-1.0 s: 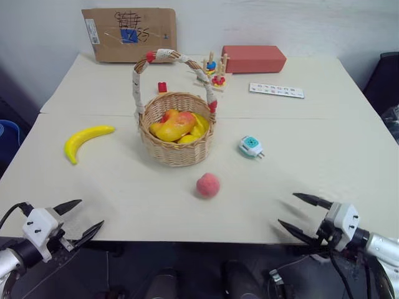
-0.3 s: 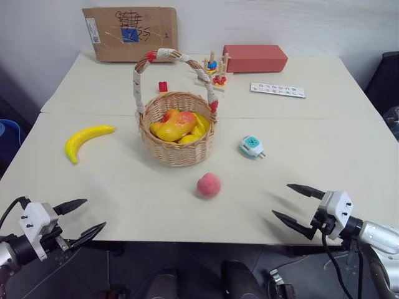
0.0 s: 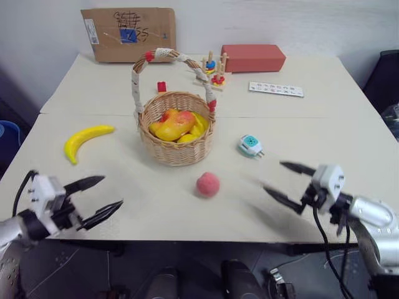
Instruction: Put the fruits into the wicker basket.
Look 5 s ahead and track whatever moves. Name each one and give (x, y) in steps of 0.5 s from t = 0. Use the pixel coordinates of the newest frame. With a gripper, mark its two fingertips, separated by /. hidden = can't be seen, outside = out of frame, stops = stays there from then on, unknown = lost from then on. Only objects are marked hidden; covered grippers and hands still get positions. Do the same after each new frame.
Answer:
white and teal plug adapter: (251, 147) (253, 144) (291, 143) (388, 170) hidden (391, 187) (383, 179) (383, 180) (384, 179) (390, 181) (389, 182)
yellow banana: (84, 139) (81, 137) (87, 135) (74, 143) (72, 143) (86, 136) (75, 140) (76, 109) (103, 92) (181, 87) (175, 126)
wicker basket: (176, 121) (177, 119) (182, 118) (165, 121) (165, 121) (180, 120) (169, 120) (171, 119) (171, 119) (176, 118) (176, 118)
left gripper: (105, 177)/(123, 201) (150, 161)/(164, 190) (151, 161)/(165, 189) (153, 162)/(166, 191) (57, 165)/(86, 176) (0, 201)/(3, 210) (64, 137)/(68, 139) (65, 116)/(70, 119) (88, 99)/(94, 104) (163, 99)/(168, 103) (138, 96)/(157, 110)
right gripper: (279, 163)/(262, 186) (249, 135)/(236, 148) (286, 135)/(273, 145) (378, 156)/(363, 161) (350, 124)/(324, 137) (244, 144)/(229, 181) (242, 132)/(226, 169) (250, 120)/(234, 155) (262, 120)/(243, 153) (267, 125)/(247, 157) (272, 140)/(254, 169)

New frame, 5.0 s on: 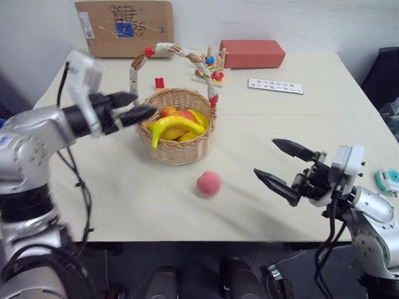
white and teal plug adapter: (389, 182) (393, 185) (389, 181) (385, 178) (380, 174) (376, 170) (374, 170) (378, 171) (370, 166) (370, 166) hidden
yellow banana: (175, 126) (179, 126) (175, 127) (170, 127) (165, 127) (162, 130) (162, 132) (172, 130) (163, 131) (156, 130) (251, 126)
pink peach: (209, 183) (211, 183) (207, 181) (203, 179) (182, 130) (166, 105) (167, 110) (184, 104) (176, 105) (177, 109) (259, 105)
wicker basket: (176, 118) (181, 118) (176, 119) (170, 119) (164, 119) (158, 119) (158, 119) (163, 119) (156, 120) (157, 120) (254, 118)
left gripper: (138, 96)/(157, 110) (109, 166)/(110, 202) (110, 168)/(113, 203) (110, 169)/(117, 203) (105, 161)/(119, 190) (100, 153)/(120, 179) (97, 151)/(118, 177) (92, 146)/(112, 171) (95, 143)/(116, 167) (99, 138)/(120, 163) (117, 130)/(134, 156)
right gripper: (272, 140)/(254, 169) (312, 197)/(300, 226) (261, 186)/(252, 210) (209, 174)/(205, 195) (171, 124)/(165, 139) (155, 94)/(141, 110) (164, 100)/(144, 121) (237, 116)/(224, 141) (197, 72)/(177, 89) (192, 79)/(184, 81) (295, 75)/(287, 78)

